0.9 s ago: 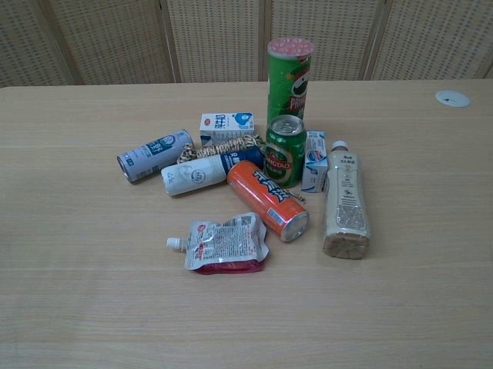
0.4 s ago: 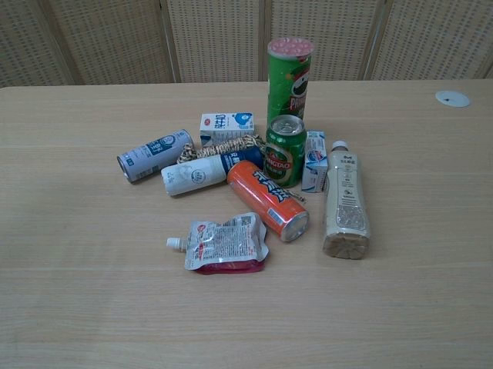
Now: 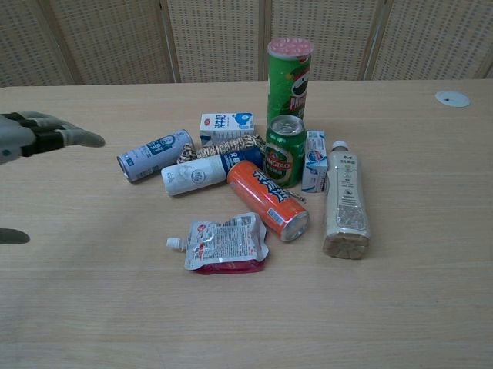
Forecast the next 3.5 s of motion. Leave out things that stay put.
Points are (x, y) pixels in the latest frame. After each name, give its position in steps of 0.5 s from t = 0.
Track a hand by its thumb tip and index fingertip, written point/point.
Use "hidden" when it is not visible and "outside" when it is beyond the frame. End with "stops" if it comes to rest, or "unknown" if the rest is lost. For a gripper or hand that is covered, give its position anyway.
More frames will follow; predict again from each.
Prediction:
silver and red spouted pouch: (223, 244) (223, 244) (223, 244) (227, 240) (226, 241) (221, 239) (195, 134) (162, 27)
five-fingered robot hand: (27, 238)/(102, 142) (146, 286)/(221, 201) (167, 288)/(235, 210) (186, 282)/(248, 206) (198, 273)/(252, 209) (201, 261)/(245, 212) (177, 160)/(218, 102) (150, 40)/(186, 13)

